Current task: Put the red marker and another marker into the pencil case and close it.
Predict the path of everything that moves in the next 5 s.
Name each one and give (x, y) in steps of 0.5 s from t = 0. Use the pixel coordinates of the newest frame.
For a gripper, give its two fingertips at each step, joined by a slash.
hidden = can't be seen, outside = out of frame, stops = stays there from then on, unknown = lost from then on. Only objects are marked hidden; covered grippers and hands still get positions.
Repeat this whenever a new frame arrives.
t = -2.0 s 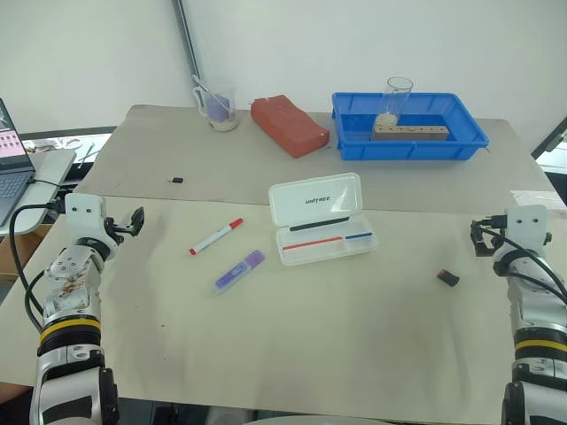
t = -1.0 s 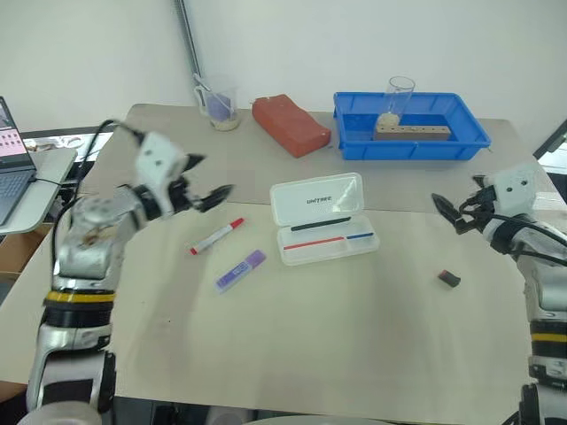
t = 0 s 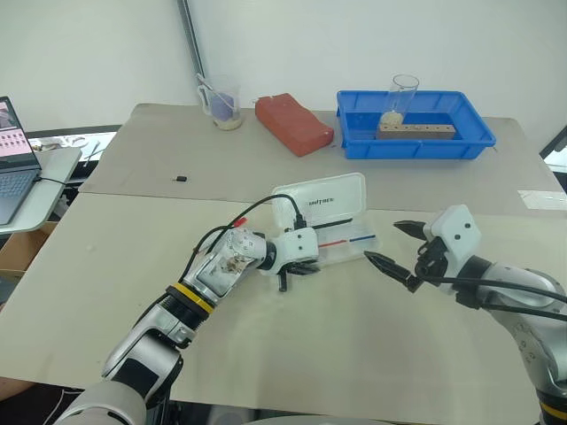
translucent white pencil case: (324, 221) (326, 249) stops
white marker with red cap: (216, 236) (216, 236) (216, 236) (217, 236) (220, 233) (232, 184) (316, 235) (324, 259) stops
purple highlighter marker: hidden (239, 271) (239, 271) (239, 271) (239, 271) (239, 271) (239, 271) (239, 271) (239, 271) (241, 270) (288, 260)
left gripper: (321, 269)/(315, 258) (307, 291)/(305, 282) (305, 313)/(308, 269) (276, 236)/(266, 203) (225, 239)/(216, 225) (224, 197)/(218, 190) (300, 241)/(297, 232) (317, 269)/(315, 243) (265, 274)/(250, 245) (246, 277)/(235, 262) (285, 270)/(282, 254)
right gripper: (363, 252)/(393, 224) (359, 288)/(380, 254) (361, 279)/(382, 245) (340, 251)/(360, 213) (300, 233)/(320, 193) (323, 242)/(342, 205) (352, 260)/(371, 224) (351, 266)/(372, 229) (323, 266)/(338, 226) (312, 271)/(323, 230) (336, 280)/(350, 242)

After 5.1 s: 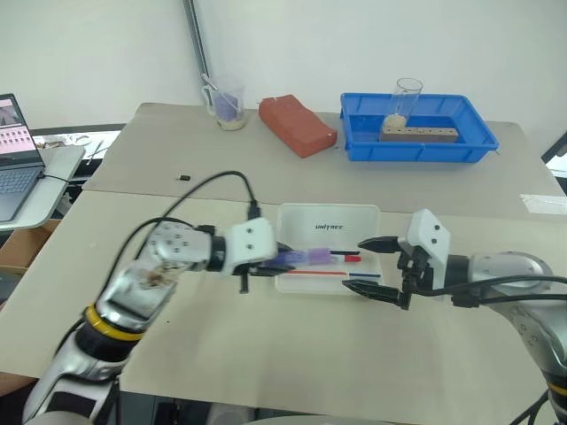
translucent white pencil case: (326, 249) (326, 249) (326, 249) (326, 249) (326, 249) (326, 249) (326, 249) (326, 249) (326, 249) (328, 252) (331, 262)
purple highlighter marker: (299, 258) (313, 276) (314, 281) (314, 281) (314, 281) (314, 281) (314, 281) (314, 281) (314, 281) (315, 284) (317, 285)
small black and red eraser: hidden hidden hidden hidden (446, 277) (417, 275) (362, 279) (362, 282) stops
left gripper: (296, 268)/(293, 251) (308, 284)/(307, 267) (314, 296)/(313, 257) (331, 294)/(329, 244) (346, 290)/(344, 236) (334, 299)/(332, 248) (317, 310)/(318, 261) (306, 285)/(305, 244) (274, 183)/(272, 179) (291, 207)/(288, 204) (295, 221)/(288, 204)
right gripper: (342, 282)/(357, 245) (356, 289)/(376, 254) (357, 285)/(377, 251) (398, 288)/(419, 260) (435, 288)/(454, 268) (412, 278)/(416, 270) (356, 285)/(360, 272) (354, 282)/(361, 249) (336, 233)/(359, 203) (333, 225)/(358, 194) (350, 240)/(372, 210)

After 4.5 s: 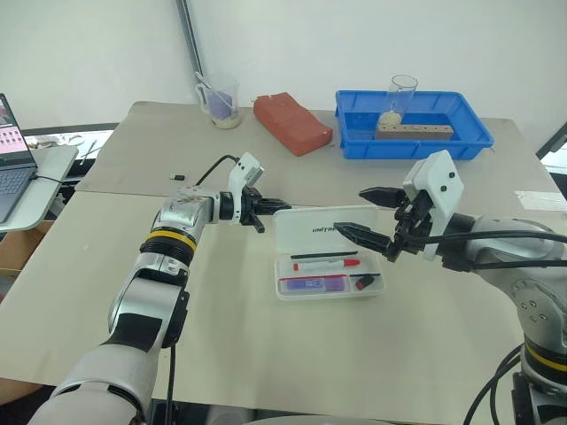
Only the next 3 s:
translucent white pencil case: (328, 252) (331, 262) (334, 271) (334, 274) stops
left gripper: (291, 207)/(288, 204) (295, 221)/(288, 204) (298, 235)/(289, 204) (314, 254)/(306, 227) (315, 262)/(311, 253) (288, 253)/(279, 223) (255, 245)/(242, 206)
right gripper: (333, 225)/(358, 194) (350, 240)/(372, 210) (366, 254)/(385, 226) (370, 270)/(386, 239) (367, 292)/(380, 258) (379, 282)/(393, 251) (392, 269)/(408, 240)

